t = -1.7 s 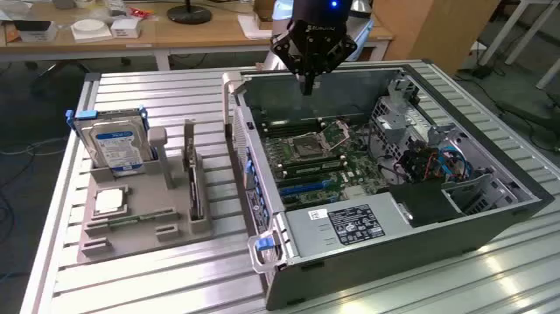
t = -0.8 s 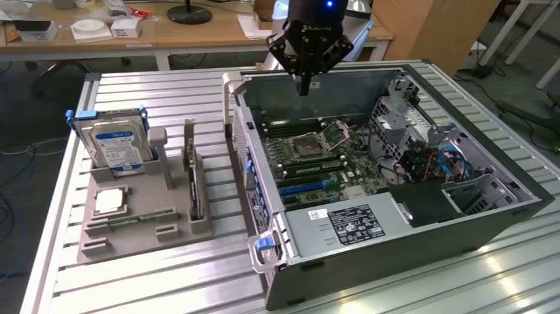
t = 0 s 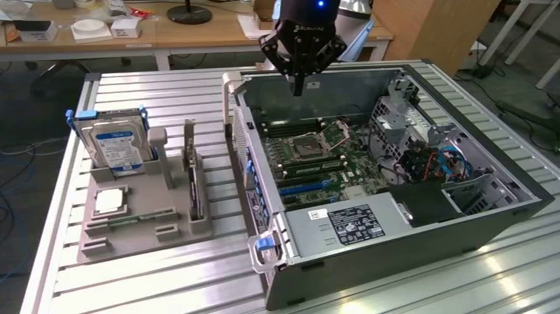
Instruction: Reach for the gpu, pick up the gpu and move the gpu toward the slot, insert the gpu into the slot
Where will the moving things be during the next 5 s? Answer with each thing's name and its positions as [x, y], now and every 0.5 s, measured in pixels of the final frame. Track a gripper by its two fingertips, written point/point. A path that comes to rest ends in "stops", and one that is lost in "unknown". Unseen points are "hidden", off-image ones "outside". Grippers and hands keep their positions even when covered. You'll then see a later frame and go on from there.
gripper: [295, 95]/[294, 95] [291, 95]/[291, 95] [288, 96]/[287, 96] [284, 96]/[284, 96] [279, 96]/[279, 96] [275, 97]/[274, 97] [270, 97]/[270, 97] [266, 97]/[266, 97] [260, 98]/[260, 98] [255, 98]/[255, 98] [251, 99]/[250, 99]

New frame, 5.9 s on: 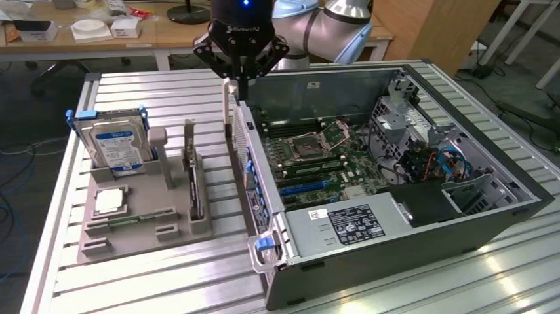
gripper: [242, 99]/[241, 99] [237, 100]/[237, 100] [232, 100]/[232, 100] [227, 101]/[227, 101] [221, 101]/[221, 101] [216, 102]/[216, 102] [210, 102]/[210, 102] [204, 103]/[204, 103] [199, 103]/[198, 103] [193, 104]/[193, 104] [187, 104]/[187, 104]

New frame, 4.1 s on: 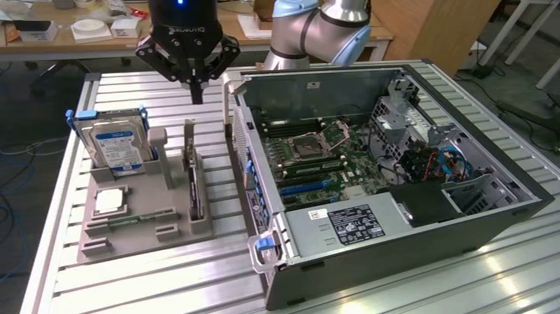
gripper: [197, 103]/[197, 103] [192, 104]/[192, 104] [186, 104]/[186, 104] [180, 105]/[180, 105] [175, 105]/[175, 105] [174, 105]/[174, 105] [174, 105]/[174, 105] [174, 105]/[174, 105] [180, 105]/[169, 106] [187, 104]/[161, 106] [192, 103]/[156, 105]

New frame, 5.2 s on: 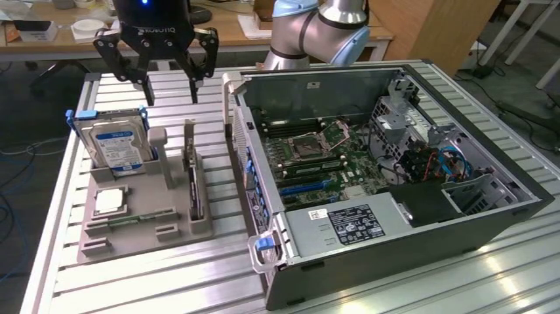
gripper: [193, 102]/[154, 104] [193, 103]/[154, 106] [193, 103]/[154, 107] [194, 108]/[155, 112] [194, 112]/[156, 116] [195, 116]/[157, 120] [195, 120]/[158, 124] [196, 123]/[159, 127] [197, 126]/[160, 131] [200, 129]/[164, 133] [202, 131]/[165, 135]

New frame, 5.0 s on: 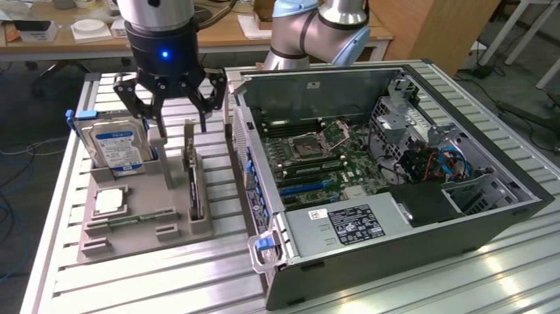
gripper: [202, 131]/[165, 135] [202, 134]/[166, 138] [202, 136]/[167, 141] [203, 139]/[167, 143] [203, 141]/[168, 145] [204, 143]/[169, 148] [204, 147]/[170, 152] [204, 150]/[170, 155] [205, 154]/[171, 159] [205, 157]/[172, 162] [206, 160]/[173, 165]

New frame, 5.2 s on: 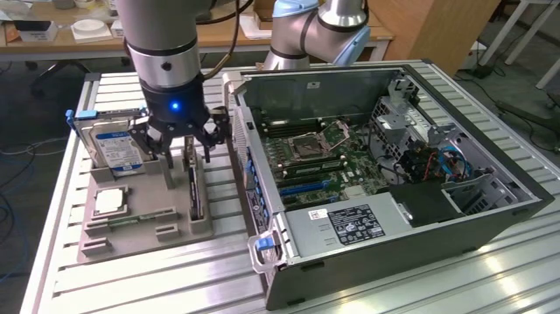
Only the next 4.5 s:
gripper: [206, 161]/[173, 166] [206, 165]/[173, 170] [206, 167]/[174, 173] [207, 170]/[175, 175] [207, 172]/[175, 178] [207, 174]/[176, 180] [208, 176]/[176, 182] [208, 178]/[177, 184] [208, 181]/[177, 186] [208, 183]/[178, 188]

